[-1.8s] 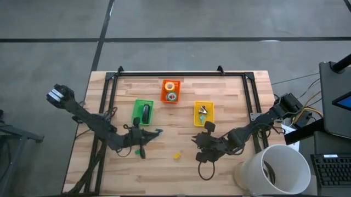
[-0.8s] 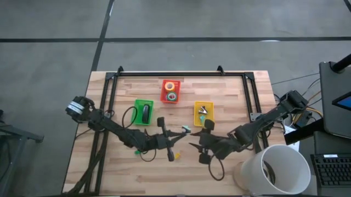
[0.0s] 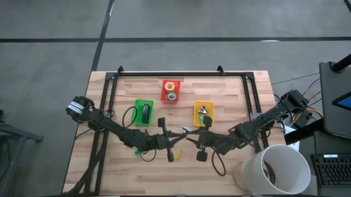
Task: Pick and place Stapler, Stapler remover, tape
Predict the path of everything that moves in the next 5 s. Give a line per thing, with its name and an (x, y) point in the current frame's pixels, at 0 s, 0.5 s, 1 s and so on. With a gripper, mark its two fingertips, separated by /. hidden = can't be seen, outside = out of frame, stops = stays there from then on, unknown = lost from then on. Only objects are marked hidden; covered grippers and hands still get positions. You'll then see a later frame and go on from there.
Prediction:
teal staple remover: (187, 130) (187, 130) (188, 130) (191, 127) (201, 114) (203, 111) stops
robot's left gripper: (186, 134)/(186, 134) (186, 134)/(186, 134) (186, 133)/(186, 135) (185, 130)/(187, 138) (185, 130)/(187, 138) stops
robot's right gripper: (186, 138)/(187, 133) (185, 136)/(186, 134) (186, 135)/(186, 135) (190, 133)/(190, 133) (200, 119)/(200, 119) (205, 114)/(205, 114) (205, 113)/(205, 113) (203, 115)/(205, 113) (200, 119)/(202, 116) (197, 121)/(197, 121) (199, 120)/(199, 120)

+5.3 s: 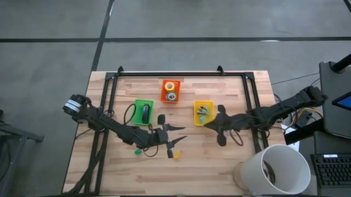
yellow mini stapler: (177, 155) (177, 155) (177, 155) (177, 155) (177, 155) (177, 154) (174, 150) (172, 145) (160, 132) (144, 116) (137, 112)
robot's left gripper: (184, 127)/(186, 134) (181, 132)/(182, 139) (180, 144)/(181, 150) (179, 147)/(181, 152) (178, 152)/(179, 158) (177, 151)/(180, 157) (177, 152)/(178, 156) (176, 146)/(177, 148) (162, 130)/(164, 133) (143, 114)/(145, 115) (137, 111)/(139, 112)
robot's right gripper: (203, 125)/(203, 125) (210, 132)/(210, 132) (212, 135)/(212, 135) (220, 130)/(220, 130) stops

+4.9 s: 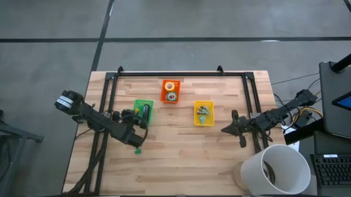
yellow mini stapler: (137, 112) (139, 114) hidden (137, 119) stops
green mini stapler: (138, 152) (138, 152) (138, 152) hidden hidden hidden hidden hidden (136, 150) (138, 147) (141, 141)
robot's left gripper: (136, 110)/(138, 111) (139, 113)/(141, 114) (139, 113)/(143, 115) (145, 127)/(148, 131) (142, 148)/(144, 153) (141, 150)/(143, 155) (137, 146)/(140, 152) (136, 145)/(141, 153) (135, 147)/(140, 154) (137, 147)/(140, 152) (139, 147)/(140, 150)

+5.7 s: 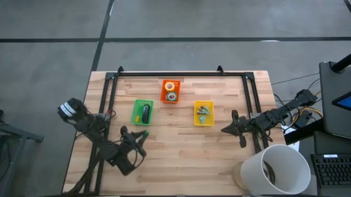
green mini stapler: (145, 134) (143, 123) (142, 113) hidden hidden (140, 111) stops
robot's left gripper: (147, 132)/(149, 135) (148, 115)/(150, 116) (142, 105)/(145, 107) (141, 106)/(144, 107) (139, 107)/(147, 109) (155, 112)/(161, 116) (166, 119)/(166, 119) (178, 134)/(178, 135) (171, 131)/(171, 132) (158, 126)/(158, 127) (151, 124)/(151, 125)
robot's right gripper: (221, 131)/(221, 131) (221, 131)/(221, 131) (221, 131)/(221, 131) (221, 131)/(221, 131) (221, 131)/(221, 131) (221, 131)/(221, 131) (221, 131)/(221, 131) (221, 131)/(221, 131) (221, 126)/(221, 126) (224, 121)/(224, 121) (228, 117)/(228, 117)

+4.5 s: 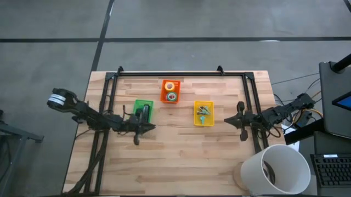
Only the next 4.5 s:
robot's left gripper: (158, 126)/(158, 127) (151, 124)/(151, 125) (144, 122)/(144, 123) (138, 120)/(138, 121) stops
robot's right gripper: (224, 121)/(224, 121) (228, 117)/(228, 117) (226, 117)/(226, 117) stops

